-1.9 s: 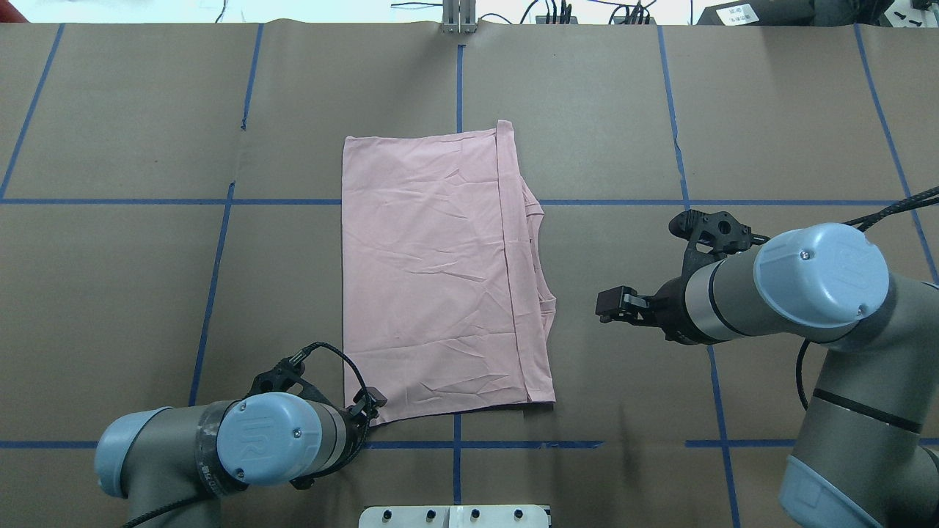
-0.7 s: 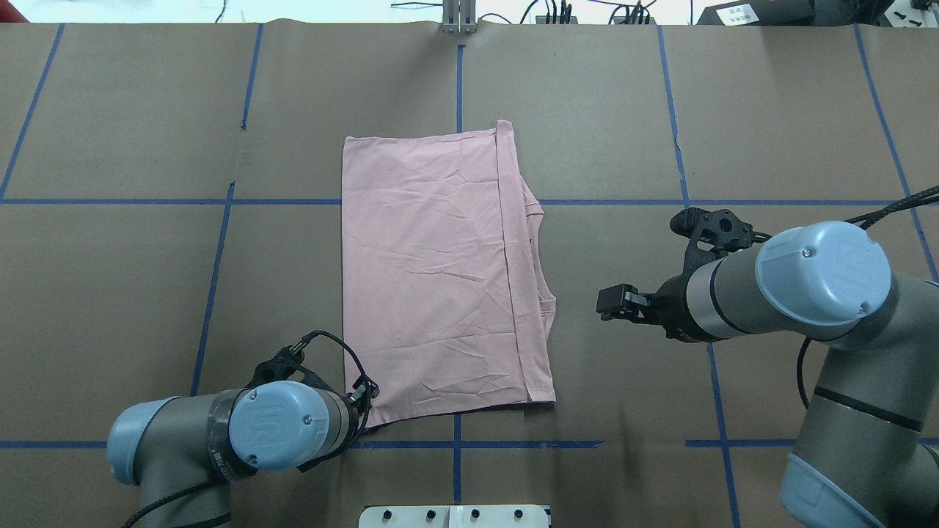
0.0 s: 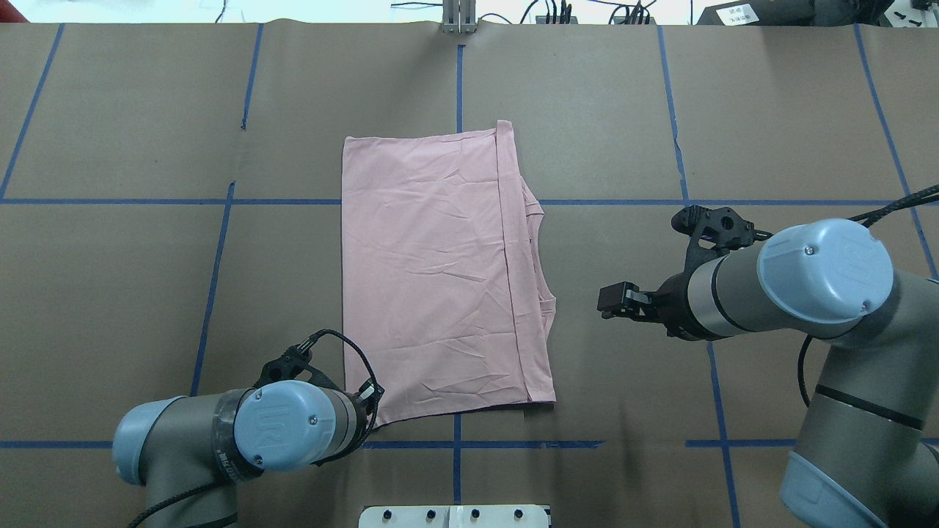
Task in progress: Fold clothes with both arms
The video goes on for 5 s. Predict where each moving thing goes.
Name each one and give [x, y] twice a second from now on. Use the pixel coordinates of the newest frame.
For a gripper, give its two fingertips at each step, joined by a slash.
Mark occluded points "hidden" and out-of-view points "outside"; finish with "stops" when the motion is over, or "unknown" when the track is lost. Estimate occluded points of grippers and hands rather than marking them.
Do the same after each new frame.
pink shirt: [443, 273] [443, 273] [443, 273] [443, 273] [443, 273] [443, 273] [443, 273] [443, 273] [445, 274] [446, 286] [445, 328]
robot's left gripper: [357, 423]/[366, 413] [363, 415]/[364, 414] [365, 401]/[366, 400] [364, 396]/[365, 395] [363, 393]/[364, 392] [362, 393]/[364, 392] [362, 393]/[364, 392] [362, 394]/[364, 393] [362, 394]/[363, 393] [365, 401]/[366, 400] [355, 455]/[357, 454]
robot's right gripper: [606, 312]/[665, 328] [605, 314]/[664, 330] [568, 313]/[624, 334] [527, 327]/[579, 353] [505, 340]/[555, 369] [505, 360]/[554, 389] [504, 367]/[552, 395] [516, 377]/[535, 388] [522, 377]/[525, 379] [517, 374]/[520, 376] [514, 426]/[517, 428]

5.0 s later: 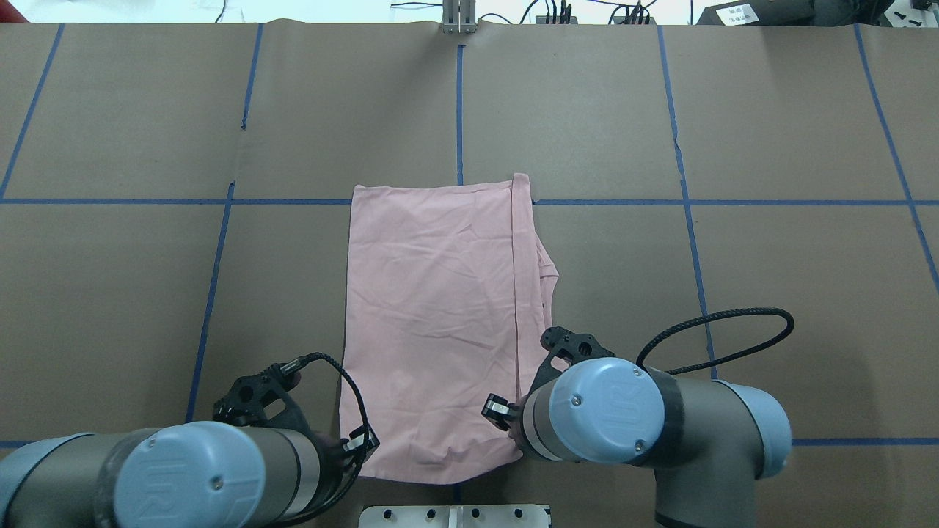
pink shirt: [445, 330] [442, 342] [443, 317] [447, 291] [451, 264] [452, 255] stops
robot's left gripper: [354, 458]/[356, 457] [352, 463]/[354, 462] [356, 342]/[358, 340] [360, 292]/[361, 291] [339, 198]/[360, 180] [318, 180]/[359, 146] [317, 188]/[359, 153] [319, 202]/[360, 164] [215, 135]/[267, 107] outside/[58, 84] outside
robot's right gripper: [514, 429]/[518, 431] [519, 416]/[522, 418] [513, 328]/[517, 330] [509, 282]/[513, 283] [496, 173]/[505, 179] [495, 117]/[534, 142] [512, 83]/[559, 109] [587, 49]/[638, 71] [755, 62]/[813, 70] [914, 126]/outside outside

